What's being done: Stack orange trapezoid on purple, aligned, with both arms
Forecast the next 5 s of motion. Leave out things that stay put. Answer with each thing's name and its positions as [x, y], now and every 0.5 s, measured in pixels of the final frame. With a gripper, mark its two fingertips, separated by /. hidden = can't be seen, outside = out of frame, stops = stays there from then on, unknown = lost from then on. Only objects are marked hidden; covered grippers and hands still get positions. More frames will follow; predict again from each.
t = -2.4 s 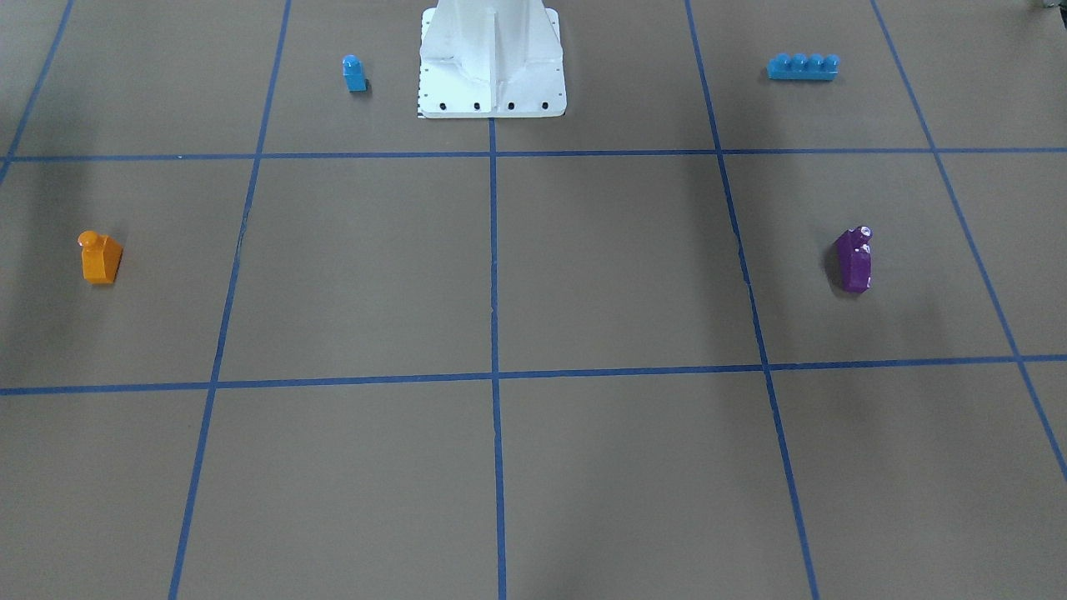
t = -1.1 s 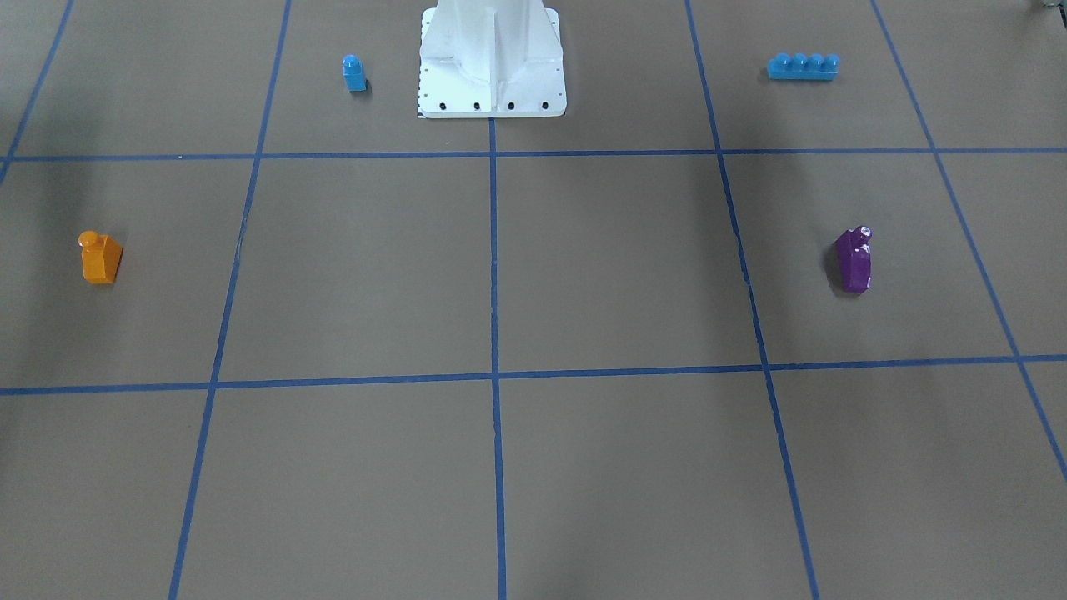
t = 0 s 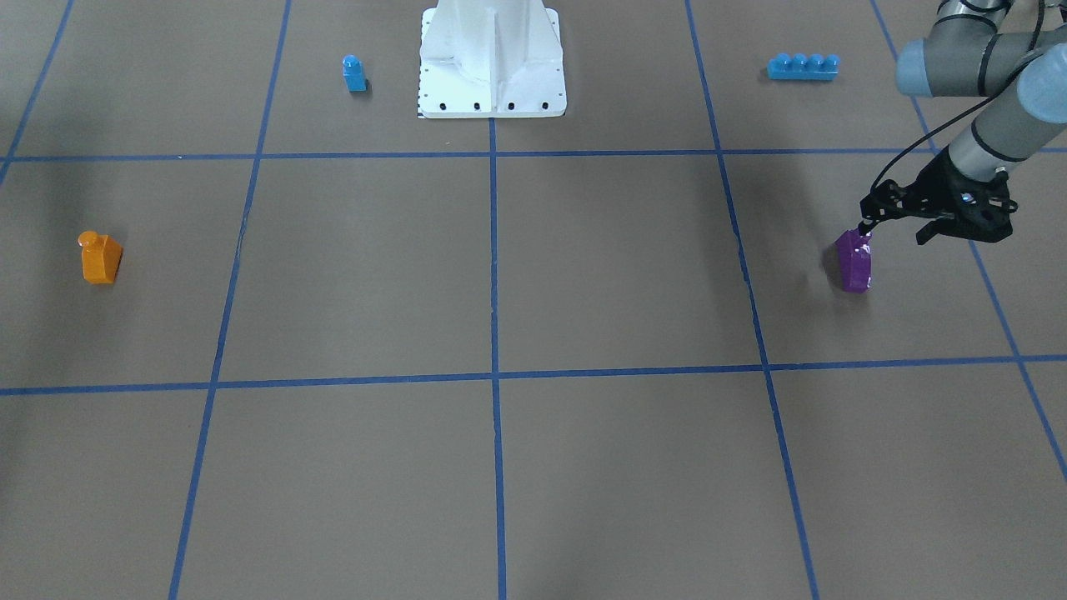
purple trapezoid block: [854, 260] [854, 260] [819, 259] [782, 259] [745, 258] [643, 259] [537, 260] [507, 258] [503, 256] stops
robot's left gripper: [912, 238]/[859, 229] [882, 251]/[831, 242] [869, 253]/[840, 249] [852, 249]/[832, 246] [767, 246]/[746, 244] [605, 238]/[584, 238] [517, 251]/[496, 251] [512, 252]/[491, 252] [510, 251]/[490, 251] [504, 246]/[484, 246] [502, 244]/[481, 243]

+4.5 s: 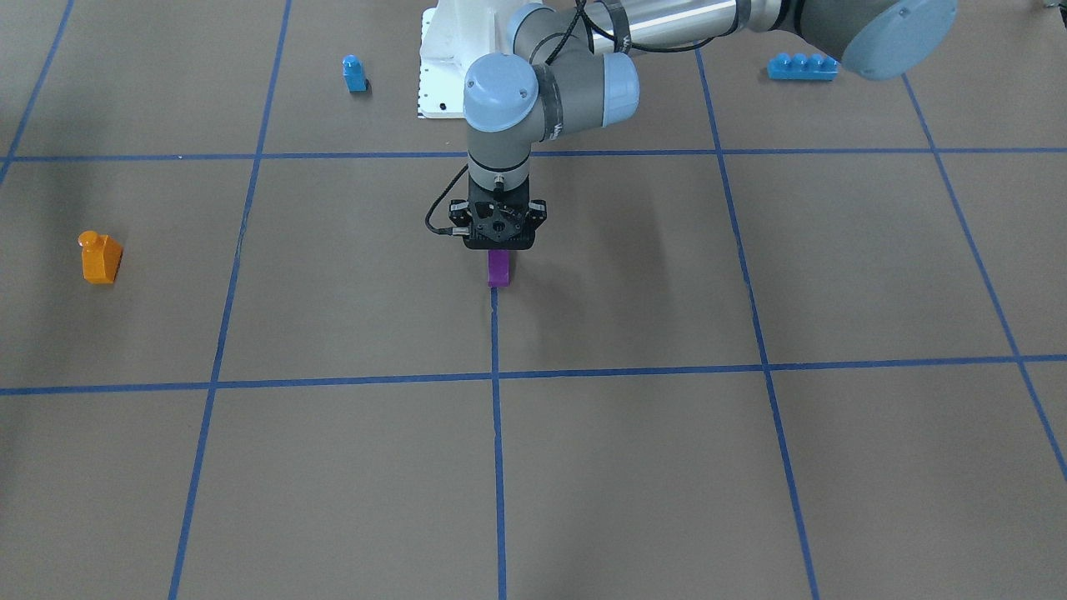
orange trapezoid block: [100, 258] [100, 258] [100, 258] [100, 258] [100, 258] [100, 258] [100, 258] [110, 258] [157, 254] [204, 251] [285, 241]
robot's left gripper: [504, 246]/[484, 246] [502, 244]/[482, 243] [512, 236]/[466, 234] [619, 200]/[559, 189] [821, 183]/[758, 160] [878, 179]/[815, 151] [878, 181]/[815, 154] [878, 182]/[815, 155] [924, 186]/[858, 164] [1046, 188]/[974, 167] outside/[1031, 157]
robot's right gripper: outside outside outside [9, 220]/outside [71, 233]/[8, 238] [110, 248]/[50, 250] [119, 252]/[70, 253] [116, 254]/[94, 255] [150, 249]/[128, 251] [233, 240]/[210, 241] [368, 215]/[345, 216]

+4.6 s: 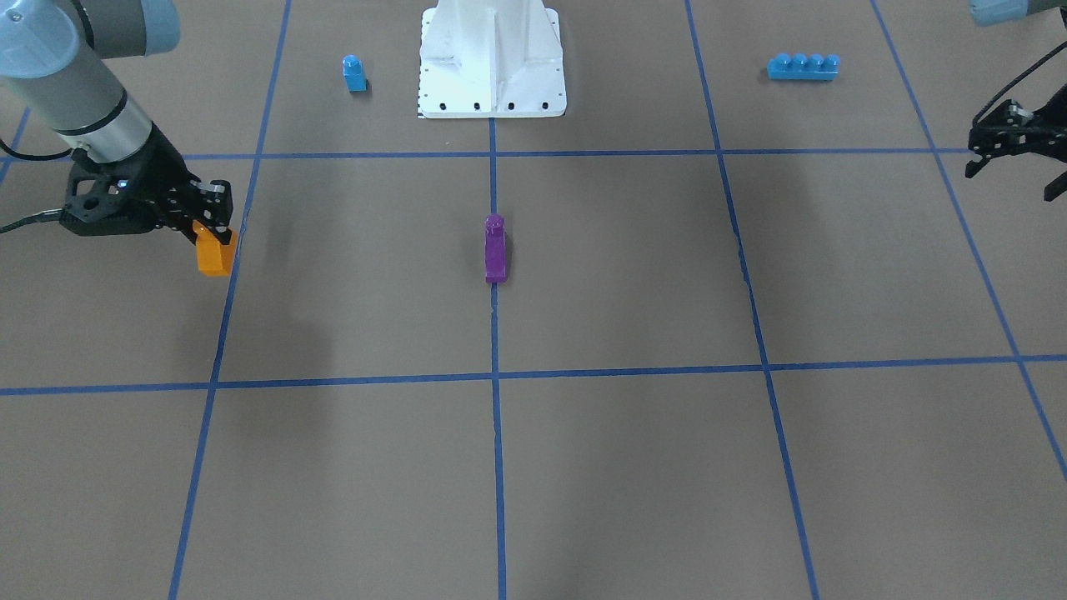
orange trapezoid block: [215, 250] [307, 238] [398, 227] [488, 215] [487, 220] stops
robot's left gripper: outside/[996, 166] outside/[1032, 153] stops
robot's right gripper: [265, 235]/[243, 236] [397, 213]/[375, 214] [471, 207]/[449, 208] [501, 211]/[479, 212] [500, 216]/[479, 217] [500, 219]/[479, 219] stops

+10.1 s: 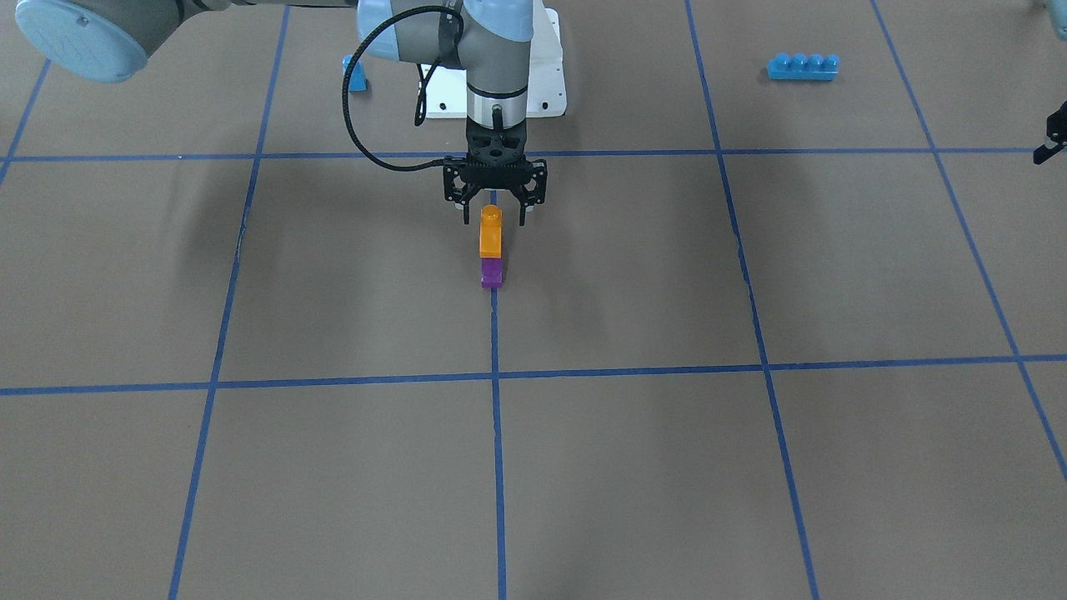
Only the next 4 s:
robot's left gripper: outside/[1032, 154] outside/[1033, 152] outside outside stops
robot's right gripper: [518, 227]/[473, 226] [518, 229]/[459, 226] [448, 244]/[383, 238] [239, 269]/[158, 271] outside outside outside outside outside

